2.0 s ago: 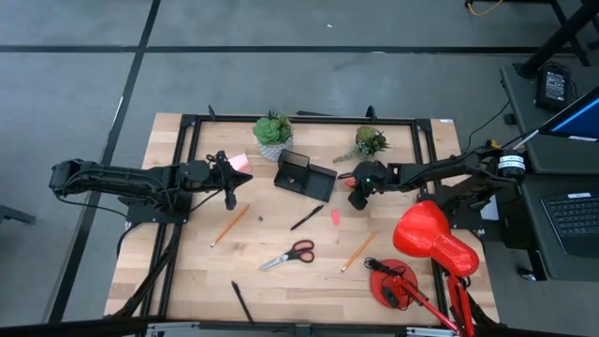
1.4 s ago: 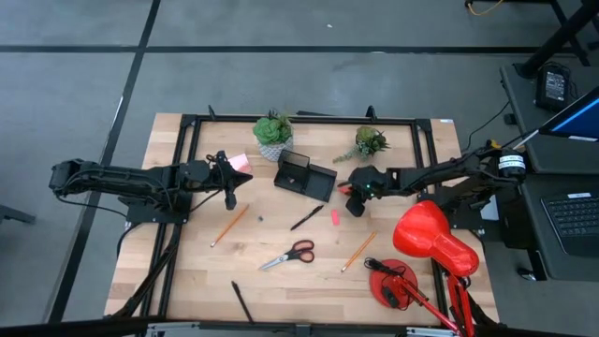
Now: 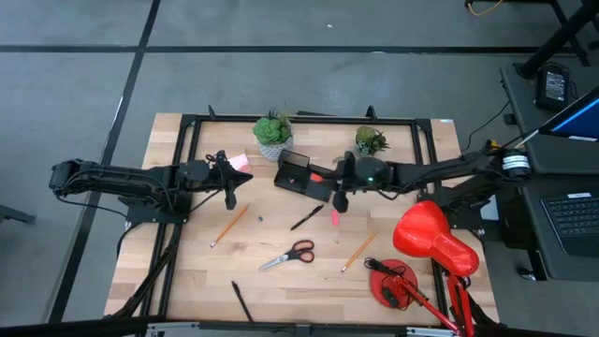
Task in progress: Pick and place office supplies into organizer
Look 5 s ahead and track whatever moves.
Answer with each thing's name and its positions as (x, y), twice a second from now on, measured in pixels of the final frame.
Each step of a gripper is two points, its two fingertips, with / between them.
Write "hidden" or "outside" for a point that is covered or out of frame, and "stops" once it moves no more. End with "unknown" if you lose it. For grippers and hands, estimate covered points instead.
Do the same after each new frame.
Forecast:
small red stapler: (317, 178) (308, 179) (299, 180) (290, 182) stops
robot's right gripper: (319, 183)/(320, 178) (294, 183)/(295, 178) (291, 184)/(293, 179) (291, 185)/(293, 181) (292, 183)/(294, 179) (292, 183)/(294, 179) (292, 183)/(294, 179) (292, 182)/(295, 175) (282, 187)/(285, 178) (291, 178)/(292, 177) (308, 186)/(308, 186)

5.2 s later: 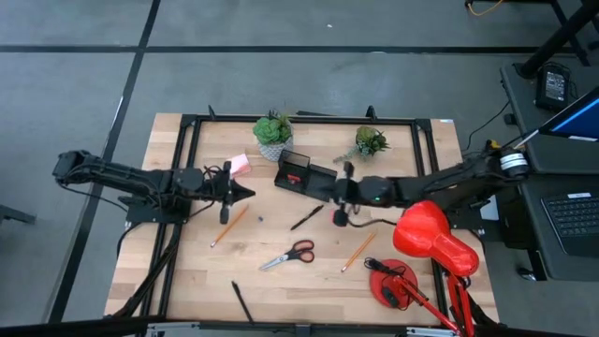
robot's left gripper: (255, 194)/(255, 194) (267, 194)/(267, 194) (259, 181)/(259, 182) (253, 174)/(256, 182) (245, 167)/(249, 175) (240, 163)/(245, 170) (238, 166)/(243, 173) (240, 169)/(244, 175) (241, 169)/(244, 174) stops
robot's right gripper: (318, 190)/(318, 190) (335, 189)/(335, 189) stops

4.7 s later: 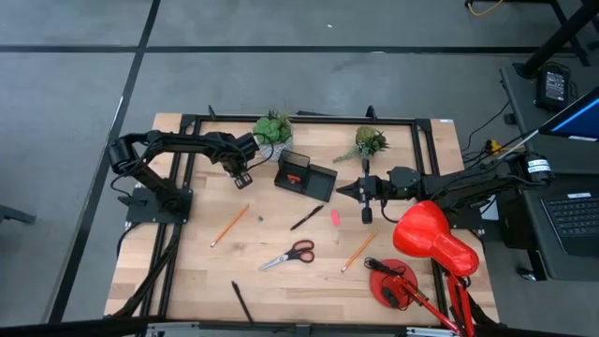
pink sticky note pad: hidden hidden hidden (254, 170) (275, 176) (299, 176) (317, 176) (324, 179) stops
robot's left gripper: (239, 171)/(239, 171) (242, 177)/(242, 177) (244, 173)/(244, 173) (249, 182)/(249, 182) (267, 186)/(267, 187) (293, 185)/(293, 185) (311, 183)/(311, 183) (313, 185)/(313, 185) stops

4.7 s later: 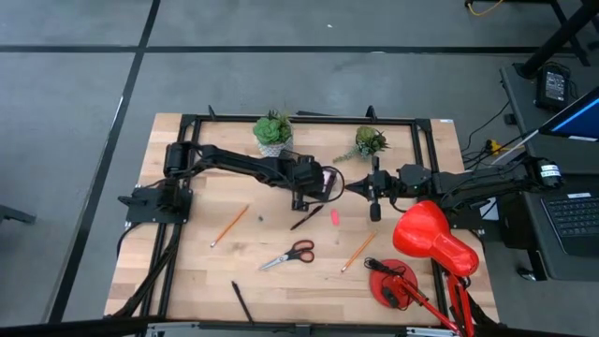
robot's left gripper: (314, 186)/(314, 186) (314, 188)/(314, 188) (315, 187)/(314, 188) (318, 181)/(317, 184) (309, 182)/(309, 182) (282, 186)/(282, 186) (269, 189)/(269, 189) (270, 190)/(270, 190) (270, 190)/(270, 190) (268, 189)/(268, 189) (269, 179)/(269, 179)
robot's right gripper: (345, 187)/(345, 187) (346, 188)/(346, 188) (346, 188)/(346, 188) (346, 188)/(346, 188) (346, 194)/(346, 194) (343, 205)/(343, 205) (347, 227)/(347, 227) (354, 246)/(354, 245) (356, 255)/(355, 251) (357, 261)/(354, 253) (361, 258)/(358, 250)

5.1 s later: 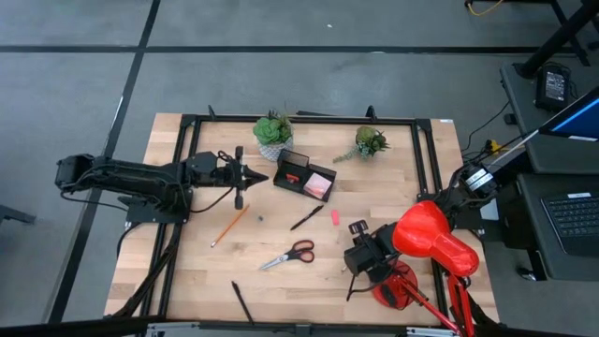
orange pencil: (359, 252) (359, 252) (359, 252) (359, 252) (359, 251) (359, 250) (358, 250) (355, 250) (355, 250) (351, 250) (343, 238)
robot's right gripper: (362, 257)/(358, 250) (361, 257)/(357, 249) (360, 254)/(357, 249) (359, 252)/(356, 248) (357, 252)/(355, 249) (356, 252)/(354, 249) (353, 251)/(353, 250) (351, 252)/(351, 251) (351, 252)/(351, 251) (348, 252)/(347, 251) (339, 242)/(339, 241)

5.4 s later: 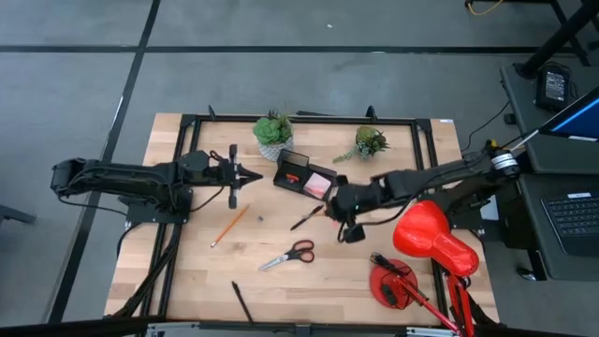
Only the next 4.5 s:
orange pencil: (332, 214) (322, 195) (312, 176) (307, 167) (304, 159) (299, 150) (294, 151) (290, 157) stops
robot's right gripper: (326, 215)/(326, 214) (305, 182)/(305, 180) (300, 172)/(300, 171) (303, 168)/(303, 167) (302, 159)/(302, 157) (297, 148)/(298, 146) (292, 148)/(292, 146) (287, 154)/(288, 153) (290, 153)/(291, 152) (292, 157)/(292, 156)

